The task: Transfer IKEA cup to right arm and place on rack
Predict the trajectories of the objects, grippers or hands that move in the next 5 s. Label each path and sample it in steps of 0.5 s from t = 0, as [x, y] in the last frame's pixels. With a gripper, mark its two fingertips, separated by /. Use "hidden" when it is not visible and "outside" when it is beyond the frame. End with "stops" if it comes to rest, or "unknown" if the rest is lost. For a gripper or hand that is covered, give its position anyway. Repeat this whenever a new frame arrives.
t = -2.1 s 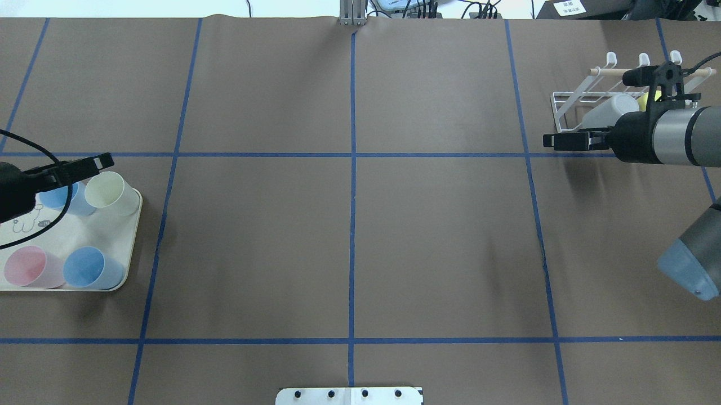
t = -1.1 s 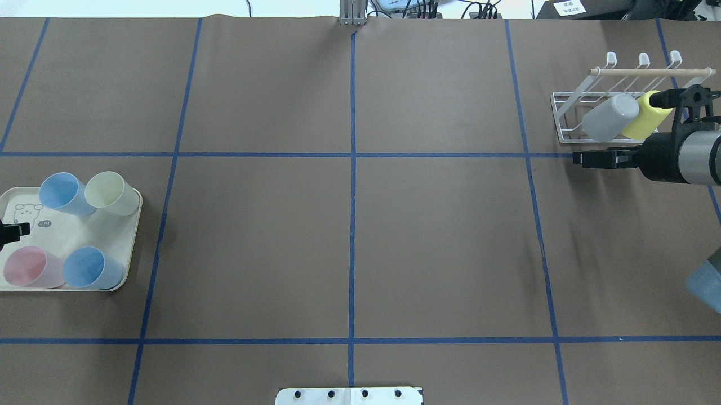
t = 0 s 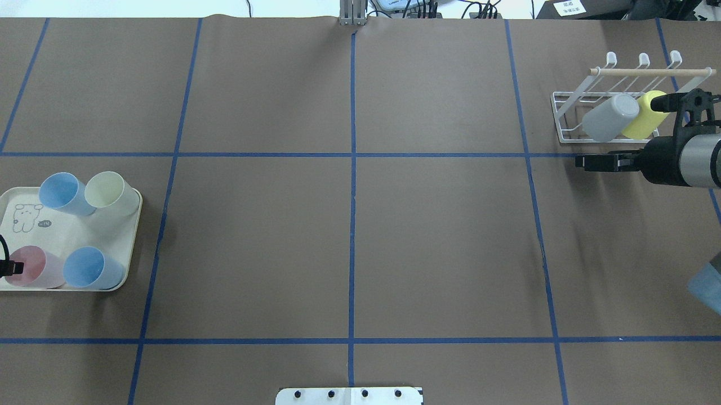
pink cup: [35, 268] [24, 264] [4, 236] [55, 185] [130, 138] [283, 114] [340, 113] [383, 117] [407, 118] [421, 117] [430, 116]
robot's left gripper: [7, 266]/[26, 267] [2, 265]/[3, 265] outside [13, 188]/[14, 187] [109, 145]/[110, 145] [262, 132]/[262, 131] [335, 138]/[335, 137] [367, 141]/[367, 140] [397, 137]/[397, 136] [406, 134]/[406, 132] [411, 141]/[411, 140]
robot's right gripper: [577, 160]/[614, 157] [575, 159]/[611, 155] [570, 156]/[606, 152] [564, 149]/[599, 149] [539, 130]/[565, 147] [496, 99]/[508, 137] [476, 81]/[476, 135] [455, 78]/[454, 138] [446, 84]/[446, 143] [446, 81]/[442, 141] [443, 81]/[439, 139]

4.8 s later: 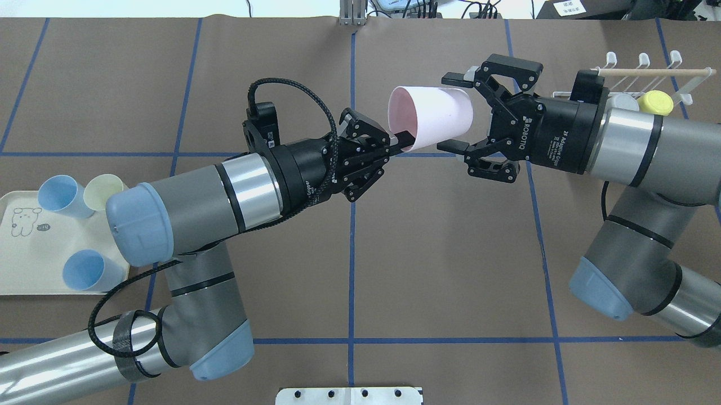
pink cup: [430, 116] [430, 116] [448, 112] [508, 100] [568, 89] [627, 80] [676, 86] [703, 88] [702, 89] [705, 95] [709, 97]
robot's left gripper: [410, 139]/[410, 138] [412, 142]/[412, 141] [412, 145]/[414, 132] [385, 160]/[394, 110] [354, 170]/[365, 127] [342, 178]/[355, 139] [339, 181]/[353, 145] [335, 183]/[348, 147] stops
robot's right gripper: [444, 81]/[440, 140] [442, 82]/[436, 134] [440, 84]/[435, 128] [449, 76]/[447, 117] [529, 53]/[539, 80] [635, 53]/[658, 67] [699, 60]/outside [707, 61]/outside [706, 64]/outside [707, 70]/outside [714, 71]/outside

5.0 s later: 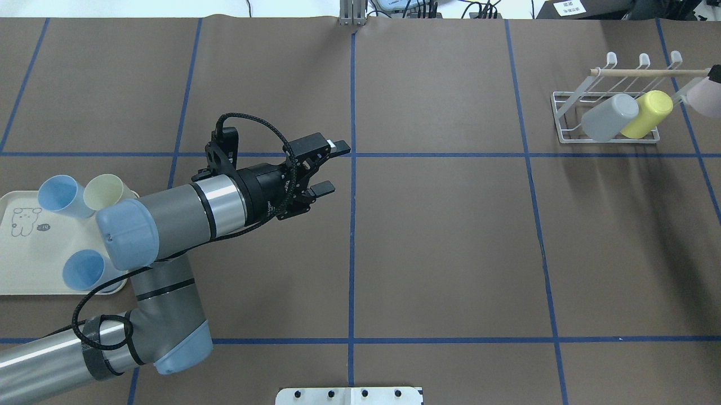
pink cup: [709, 97] [710, 97] [705, 94] [699, 93] [690, 103] [682, 111] stops
robot's left gripper: [333, 184]/[347, 148] [333, 184]/[347, 148] [333, 184]/[347, 149] [332, 185]/[346, 150] [332, 185]/[346, 150] [328, 174]/[342, 140] [246, 128]/[264, 103] [155, 75]/[185, 61] [51, 86]/[91, 90] [6, 139]/[46, 145] [9, 168]/[47, 173]
robot's right gripper: [714, 71]/outside [713, 68]/outside [708, 62]/outside [701, 68]/outside [694, 71]/outside [681, 77]/outside [659, 76]/[703, 82] [629, 79]/[671, 84] [600, 99]/[639, 101] [584, 110]/[623, 111] [580, 113]/[619, 114]

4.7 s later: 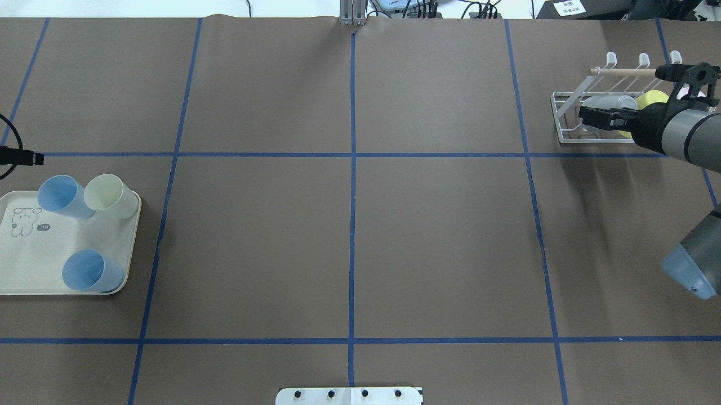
light blue cup: [65, 197] [64, 200] [64, 203] [43, 191] [36, 163] [101, 107] [256, 80] [286, 57] [301, 71] [317, 92] [326, 107]
robot's left gripper: [4, 153]/[43, 158] [17, 178]/[54, 183] [41, 199]/[60, 202] [28, 193]/[29, 193] [10, 165]/[11, 165] [87, 123]/[88, 122] [248, 103]/[248, 102] [286, 81]/[287, 80] [301, 96]/[300, 94] [315, 117]/[315, 115] [325, 139]/[325, 138]
robot's right gripper: [582, 111]/[621, 112] [580, 114]/[618, 115] [577, 117]/[615, 118] [571, 119]/[609, 120] [562, 119]/[600, 121] [500, 122]/[530, 137] [414, 118]/[435, 153] [379, 101]/[389, 152] [359, 93]/[369, 147] [350, 93]/[362, 147] [350, 90]/[361, 146]

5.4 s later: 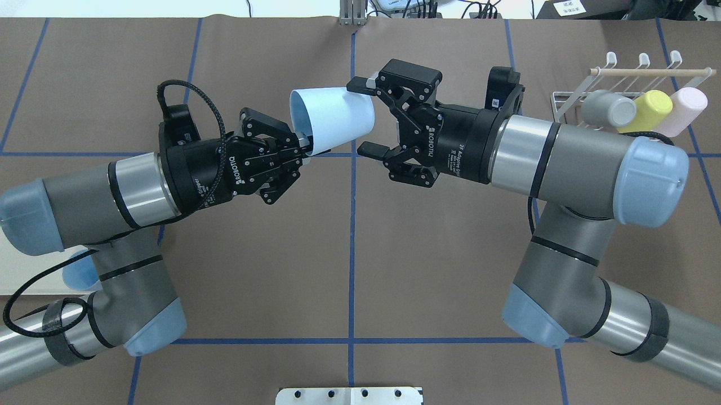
light blue cup: [332, 118] [335, 124] [337, 125] [336, 127] [359, 104] [394, 79] [501, 31] [570, 9] [609, 12] [620, 33] [616, 50]
robot's left gripper: [329, 143]/[328, 141] [332, 147]/[332, 146] [333, 149]/[333, 148] [336, 155]/[334, 138] [314, 168]/[307, 115] [286, 155]/[285, 112] [265, 144]/[269, 109] [256, 144]/[265, 116] stops
robot's right gripper: [353, 87]/[362, 145] [352, 88]/[361, 145] [351, 91]/[358, 142] [349, 93]/[354, 137] [359, 81]/[363, 124] [424, 33]/[436, 68] outside/[542, 14] outside outside [626, 8]/[657, 17] [615, 24]/[645, 32]

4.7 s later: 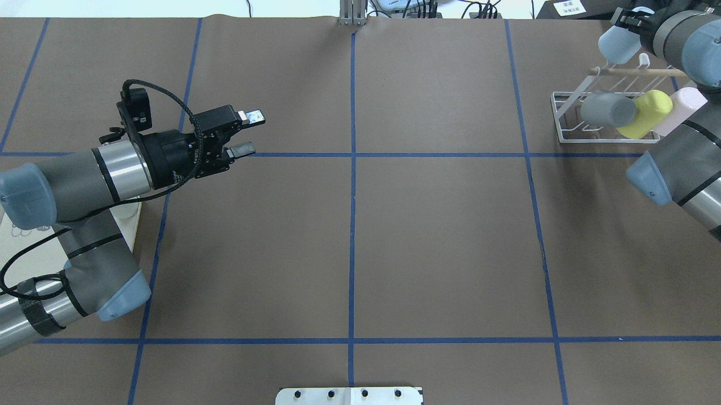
light blue cup: [623, 40] [612, 55] [600, 70] stops
cream white cup: [110, 197] [110, 197] [110, 197] [110, 197] [110, 197] [112, 195] [117, 192] [121, 189] [169, 157] [256, 116] [330, 106]
robot's left gripper: [255, 146]/[264, 118] [255, 146]/[263, 119] [235, 146]/[245, 121] [147, 126]/[165, 112] [55, 108]/[85, 105] [67, 163]/[101, 166] [84, 190]/[108, 192] [100, 192]/[101, 192] [142, 159]/[143, 159] [236, 125]/[237, 124] [315, 126]/[315, 124]
robot's right gripper: [623, 17]/[654, 25] [614, 27]/[644, 35] [606, 32]/[649, 42] [598, 44]/[642, 54] [577, 62]/[620, 70] [563, 74]/[606, 81] [562, 78]/[605, 85] [564, 78]/[607, 85] [541, 81]/[581, 92] [483, 94]/[517, 114] [449, 85]/[466, 123]

